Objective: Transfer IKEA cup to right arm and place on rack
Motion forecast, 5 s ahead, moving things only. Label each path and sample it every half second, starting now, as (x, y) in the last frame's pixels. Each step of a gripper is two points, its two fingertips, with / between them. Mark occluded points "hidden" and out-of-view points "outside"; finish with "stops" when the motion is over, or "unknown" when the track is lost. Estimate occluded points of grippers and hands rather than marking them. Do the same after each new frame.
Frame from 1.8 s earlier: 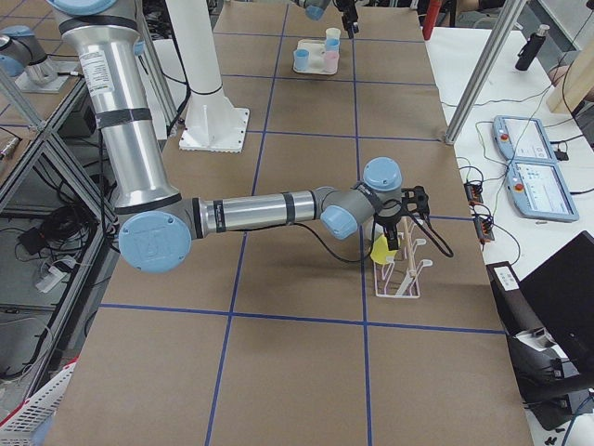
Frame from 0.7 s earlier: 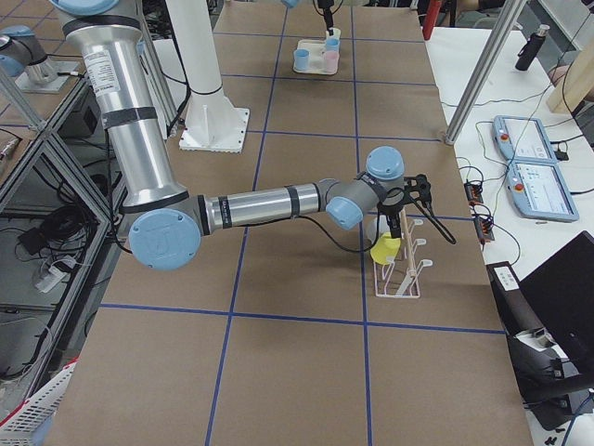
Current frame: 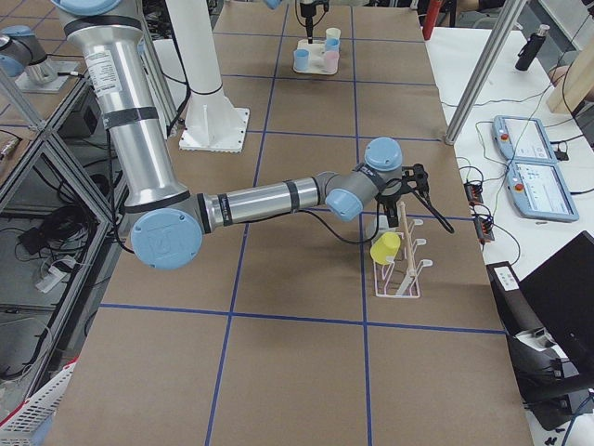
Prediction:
light blue cup: (301, 59) (301, 59) (301, 59) (304, 56) (306, 53) (307, 58) (307, 62) (303, 55) (296, 43) stops
robot's left gripper: (310, 37)/(309, 44) (304, 44)/(303, 51) (302, 50)/(301, 54) (300, 50)/(300, 50) (307, 47)/(307, 47) (310, 57)/(310, 57) (304, 62)/(304, 62) (298, 60)/(298, 60) (290, 51)/(291, 51) stops
robot's right gripper: (385, 195)/(390, 221) (373, 189)/(378, 215) (362, 186)/(366, 213) (363, 183)/(367, 209) (365, 170)/(367, 196) (352, 138)/(350, 164) (329, 98)/(327, 126) (312, 66)/(313, 95) (300, 47)/(303, 73) (296, 38)/(299, 64) (293, 35)/(296, 60)

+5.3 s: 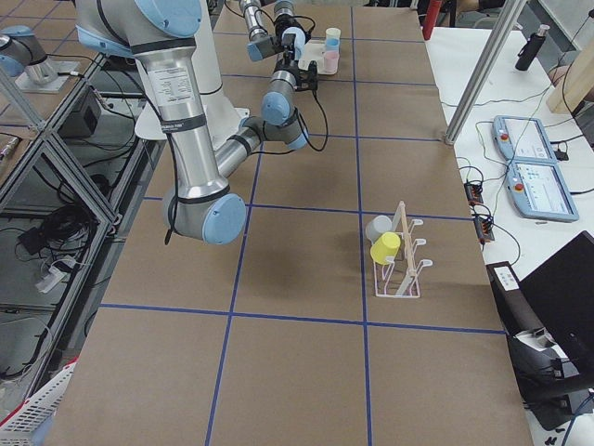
light blue cup: (293, 39) (294, 41) (301, 50) (335, 97) (370, 144) (376, 187) (378, 230) (382, 250) (387, 257) (391, 263) (390, 264)
robot's left gripper: (287, 48)/(287, 48) (285, 50)/(288, 46) (292, 50)/(306, 30) (317, 55)/(327, 35) (343, 48)/(351, 37) (357, 37)/(363, 34) (361, 26)/(365, 30) (357, 23)/(359, 29) stops
robot's right gripper: (294, 36)/(296, 59) (295, 39)/(297, 57) (303, 50)/(305, 68) (338, 92)/(341, 112) (369, 131)/(370, 152) (381, 180)/(385, 200) (379, 224)/(387, 243) (392, 235)/(400, 255) (396, 243)/(403, 262) stops

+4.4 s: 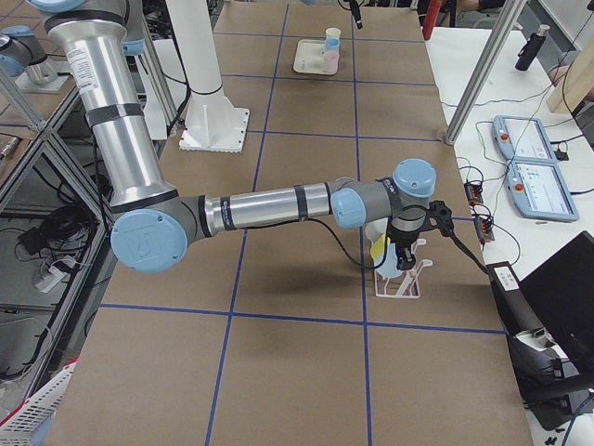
cream white cup: (333, 38) (333, 38) (333, 38) (333, 38) (333, 38) (333, 38) (333, 38) (333, 38) (333, 38) (337, 29) (343, 15)
robot's left gripper: (358, 22)/(360, 28) (358, 22)/(360, 28) (358, 22)/(360, 28) (358, 22)/(360, 28) (356, 21)/(357, 28) (349, 13)/(346, 23) (338, 18)/(334, 28) (333, 24)/(330, 33) (332, 27)/(329, 34) (333, 29)/(333, 30) (343, 8)/(343, 8)
robot's right gripper: (394, 247)/(400, 267) (396, 246)/(402, 266) (395, 249)/(401, 268) (392, 250)/(399, 270) (393, 239)/(403, 266) (396, 221)/(403, 248) (390, 214)/(397, 241) (384, 212)/(391, 239) (380, 213)/(388, 239) (379, 211)/(387, 237) (380, 200)/(387, 226)

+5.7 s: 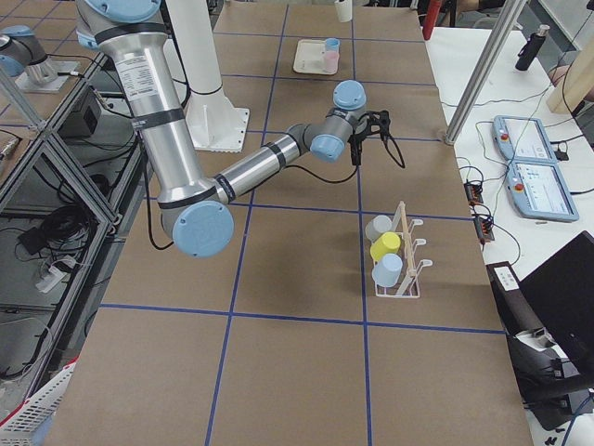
cream white cup: (343, 10) (332, 21) (321, 33) (312, 34) (304, 30) (297, 27) (296, 27) (306, 41) (338, 81) (370, 121) (398, 155)
robot's left gripper: (341, 7)/(341, 7) (333, 33)/(333, 33) (317, 42)/(317, 42) (308, 37)/(308, 36) (299, 36)/(299, 36) (292, 35)/(292, 35) (289, 36)/(289, 35) (296, 41)/(306, 25) (320, 48)/(328, 29) (336, 51)/(343, 38) (344, 50)/(350, 42)
robot's right gripper: (355, 134)/(354, 158) (329, 88)/(325, 114) (311, 54)/(307, 80) (306, 38)/(303, 63) (304, 23)/(301, 48) (302, 21)/(299, 45) (302, 23)/(300, 42) (305, 25)/(303, 43) (339, 64)/(340, 83) (375, 110)/(378, 129) (407, 155)/(413, 174)

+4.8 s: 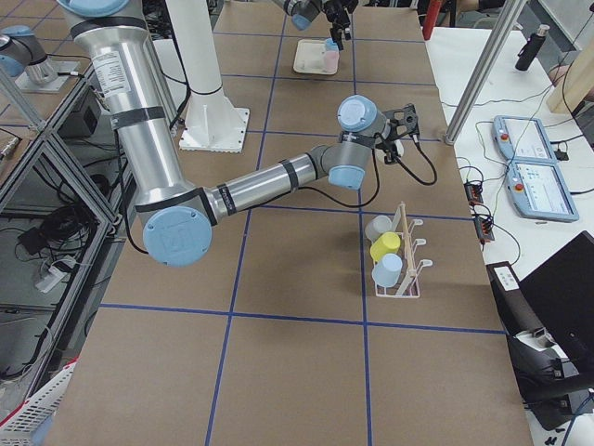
cream white cup: (392, 149) (413, 170) (434, 191) (435, 202) (429, 209) (424, 216) (422, 222) (420, 228) stops
robot's left gripper: (343, 49)/(349, 41) (346, 51)/(352, 45) (354, 39)/(358, 39) (360, 29)/(361, 32) (360, 28)/(361, 31) (359, 28)/(361, 31) (360, 25)/(361, 29) (354, 22)/(354, 29) (341, 27)/(341, 36) (334, 35)/(334, 43) (331, 45)/(331, 46)
robot's right gripper: (398, 144)/(403, 164) (435, 161)/(441, 179) (448, 182)/(454, 200) (439, 191)/(443, 208) (434, 199)/(438, 216) (429, 207)/(434, 224) (424, 213)/(429, 230) (421, 213)/(426, 230) (419, 209)/(425, 231) (424, 199)/(432, 222) (432, 176)/(440, 201)

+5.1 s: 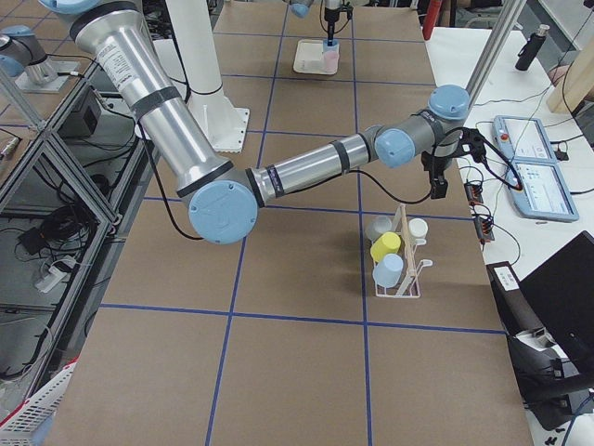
light blue cup: (332, 48) (332, 37) (330, 32) (324, 42) (318, 50) (309, 42) (302, 37) (298, 37) (296, 37) stops
robot's left gripper: (330, 45)/(330, 45) (330, 30)/(330, 30) (329, 28)/(329, 28) (322, 49)/(323, 49) (310, 52)/(310, 52) (300, 47)/(300, 47) (295, 45)/(296, 44) (291, 46)/(292, 46) (290, 48)/(290, 47) (287, 50)/(287, 49) (285, 50)/(287, 48)
robot's right gripper: (427, 171)/(434, 197) (396, 152)/(398, 178) (361, 123)/(358, 147) (343, 91)/(337, 116) (327, 76)/(322, 103) (314, 60)/(311, 86) (304, 41)/(303, 67) (297, 34)/(296, 59) (295, 33)/(294, 57) stops

